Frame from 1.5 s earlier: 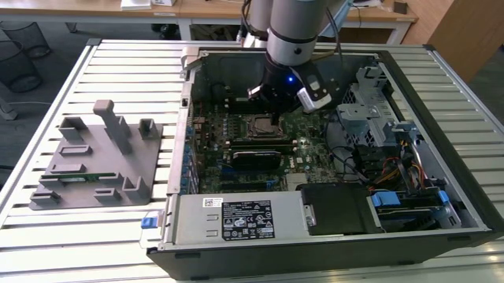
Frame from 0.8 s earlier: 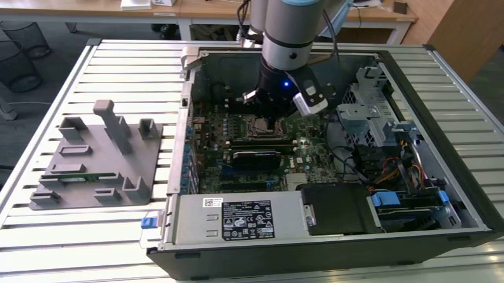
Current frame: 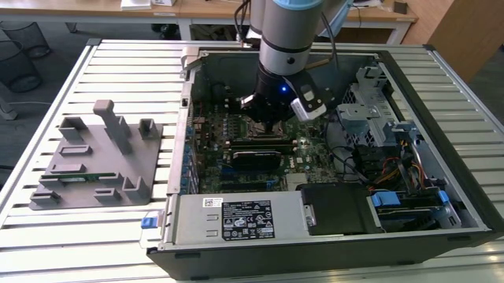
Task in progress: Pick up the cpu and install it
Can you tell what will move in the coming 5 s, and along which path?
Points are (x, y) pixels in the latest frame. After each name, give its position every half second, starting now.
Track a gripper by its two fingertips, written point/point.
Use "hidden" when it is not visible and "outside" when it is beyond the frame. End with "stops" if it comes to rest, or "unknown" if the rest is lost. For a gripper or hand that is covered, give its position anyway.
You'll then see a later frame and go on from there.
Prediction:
gripper: (267, 135)/(267, 135) (261, 137)/(261, 137) (259, 139)/(259, 139) (258, 141)/(257, 141) (254, 142)/(254, 142) (253, 141)/(253, 141) (252, 141)/(252, 141) stops

